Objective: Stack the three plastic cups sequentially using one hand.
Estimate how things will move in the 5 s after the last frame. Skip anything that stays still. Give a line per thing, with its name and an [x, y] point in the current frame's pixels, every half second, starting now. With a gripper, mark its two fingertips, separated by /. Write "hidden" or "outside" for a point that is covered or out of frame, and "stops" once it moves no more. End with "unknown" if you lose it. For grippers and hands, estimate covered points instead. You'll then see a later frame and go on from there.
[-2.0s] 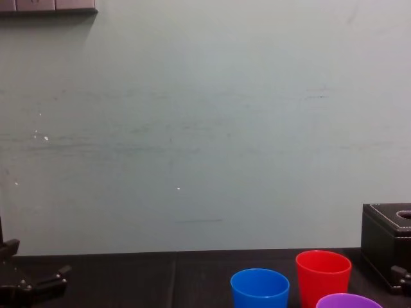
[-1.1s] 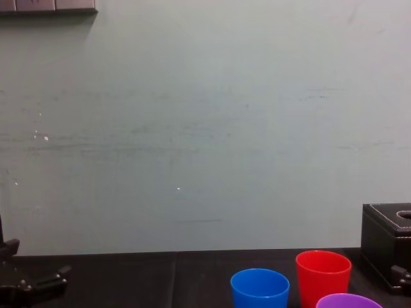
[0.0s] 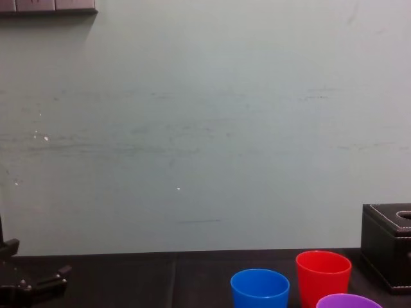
purple plastic cup: [347, 307] [347, 307] [347, 307] [347, 307] [347, 307] [347, 307] [345, 307] [343, 307] [343, 307] [347, 294] [357, 258]
right gripper: [409, 258]/[410, 237] outside outside outside [326, 307]/[377, 307] [315, 307]/[368, 307] [313, 307]/[364, 307] [315, 307]/[360, 307] [315, 307]/[361, 307] [318, 290]/[364, 286] [325, 244]/[372, 231]

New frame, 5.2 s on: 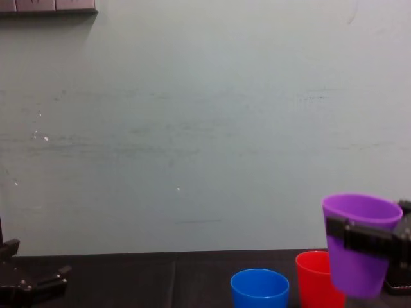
purple plastic cup: [361, 244] [349, 211] [334, 203] [324, 212] [323, 226] [325, 242] [326, 257] [328, 262] [327, 268] [326, 274] [324, 281]
right gripper: [328, 225]/[375, 209] [319, 192]/[362, 180] [306, 185]/[348, 175] [297, 194]/[338, 185] [297, 209]/[337, 199] [299, 225]/[339, 214] [300, 241]/[340, 229] [302, 247]/[342, 234] [303, 245]/[344, 232] [303, 241]/[346, 227] [303, 237]/[349, 223]

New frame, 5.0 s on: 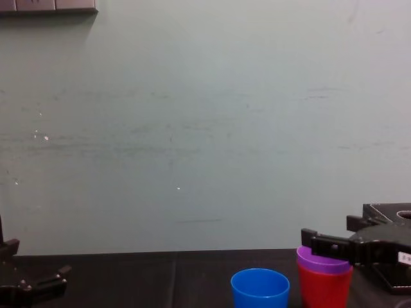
right gripper: [303, 237]/[349, 223] [320, 281]/[364, 258] [318, 307]/[363, 286] [286, 307]/[335, 297] [257, 307]/[307, 296] [242, 307]/[292, 290] [233, 307]/[281, 285] [226, 305]/[275, 280] [226, 303]/[274, 279] [230, 303]/[273, 278] [231, 301]/[273, 279]

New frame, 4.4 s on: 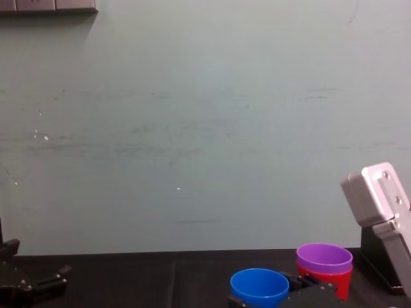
blue plastic cup: [259, 307] [260, 307] [260, 306] [260, 305] [257, 294] [262, 251] [288, 223] [324, 206] [331, 214] [329, 226] [328, 240]
right gripper: [230, 303]/[273, 278] [231, 301]/[273, 279] [232, 300]/[272, 280] [232, 298]/[272, 279] [231, 286]/[270, 267] [234, 238]/[276, 221] [260, 207]/[303, 193] [298, 191]/[339, 178] [306, 198]/[346, 185] [303, 212]/[343, 198] [302, 227]/[342, 213]

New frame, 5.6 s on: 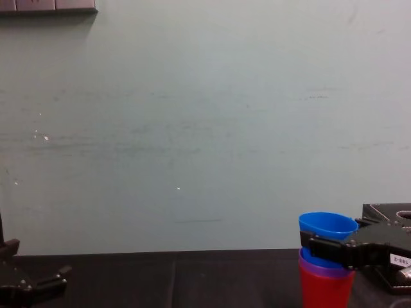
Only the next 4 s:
blue plastic cup: [328, 252] [327, 255] [325, 265] [324, 272] stops
right gripper: [302, 238]/[342, 224] [301, 242]/[341, 227] [299, 242]/[343, 225] [297, 243]/[344, 224] [314, 245]/[361, 226] [358, 272]/[396, 251] outside outside outside

